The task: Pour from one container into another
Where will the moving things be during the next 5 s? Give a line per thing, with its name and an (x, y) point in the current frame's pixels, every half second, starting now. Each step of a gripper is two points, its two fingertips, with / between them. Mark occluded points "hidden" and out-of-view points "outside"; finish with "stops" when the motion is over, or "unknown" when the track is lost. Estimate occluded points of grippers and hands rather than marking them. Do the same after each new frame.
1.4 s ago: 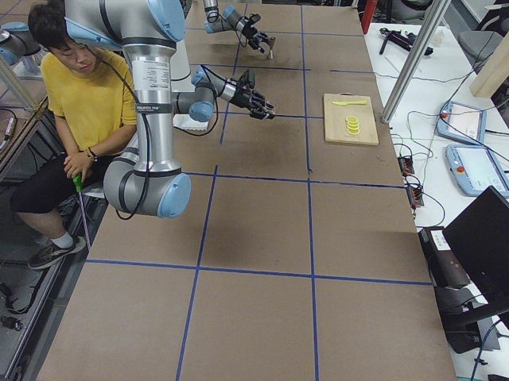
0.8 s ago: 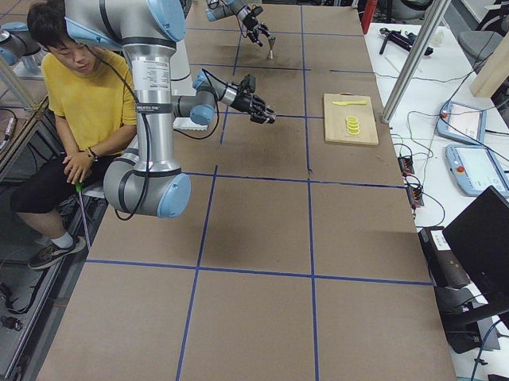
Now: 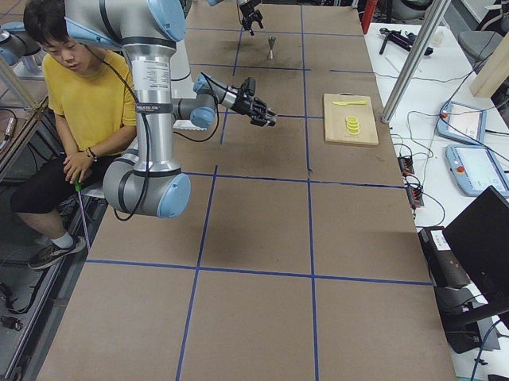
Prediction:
small clear glass cup: (271, 117) (266, 131) (262, 145) (257, 158) (256, 166) (255, 171) (255, 175) stops
robot's left gripper: (260, 34)/(251, 40) (273, 23)/(264, 31) (289, 17)/(281, 25) (299, 8)/(292, 16) stops
robot's right gripper: (275, 118)/(275, 125) (272, 128)/(271, 136) (266, 146)/(265, 154) (262, 158)/(261, 166) (261, 166)/(259, 174) (261, 170)/(259, 179) (262, 174)/(260, 182) (262, 176)/(260, 184) (262, 176)/(259, 185) (261, 171)/(257, 185) (259, 157)/(254, 173)

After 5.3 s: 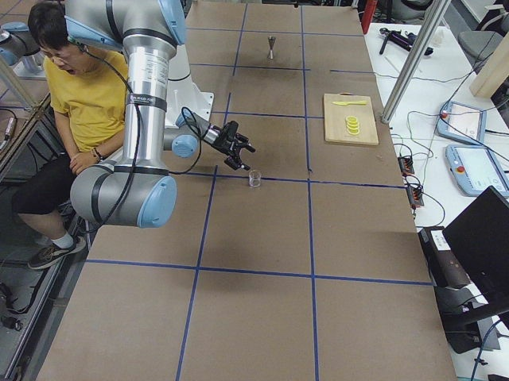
robot's left gripper: (299, 4)/(293, 13) (299, 5)/(293, 13) (299, 4)/(293, 13) (296, 4)/(290, 13) (288, 4)/(283, 10) outside outside outside outside/(277, 1) stops
robot's right gripper: (255, 153)/(250, 169) (249, 148)/(245, 163) (256, 156)/(257, 170) (267, 184)/(274, 203) (259, 224)/(262, 252) (256, 231)/(258, 259) (256, 234)/(258, 262) (259, 231)/(262, 258) stops

